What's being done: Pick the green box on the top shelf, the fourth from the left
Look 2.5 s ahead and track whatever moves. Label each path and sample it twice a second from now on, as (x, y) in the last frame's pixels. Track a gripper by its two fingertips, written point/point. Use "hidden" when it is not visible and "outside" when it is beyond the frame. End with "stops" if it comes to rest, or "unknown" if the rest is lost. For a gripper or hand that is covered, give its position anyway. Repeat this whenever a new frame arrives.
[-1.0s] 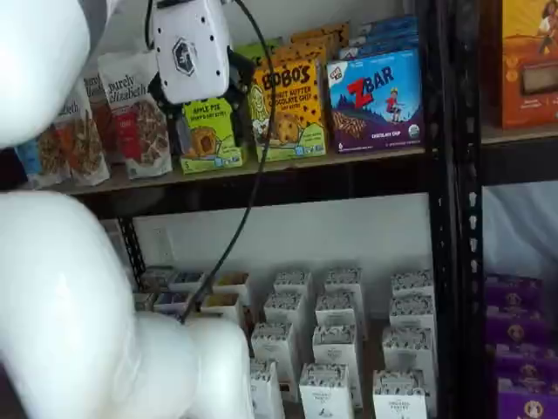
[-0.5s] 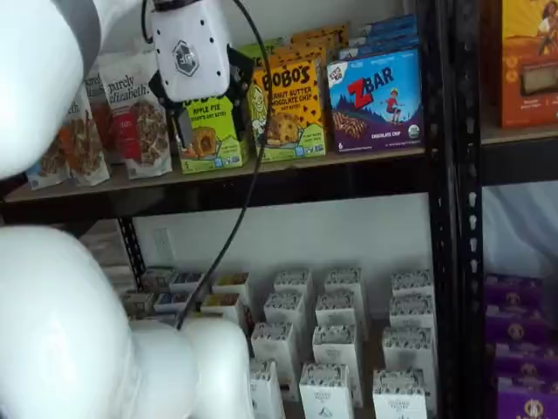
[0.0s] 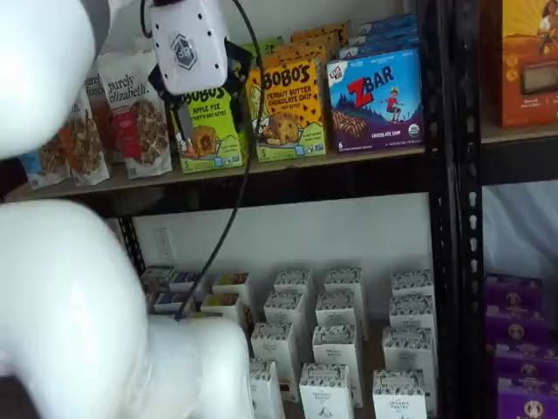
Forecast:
white gripper with black fingers: (185, 140)/(239, 132) (178, 119)/(229, 112) (167, 110)/(216, 104) (161, 104)/(209, 98) (164, 101)/(210, 94) (170, 96)/(214, 89)

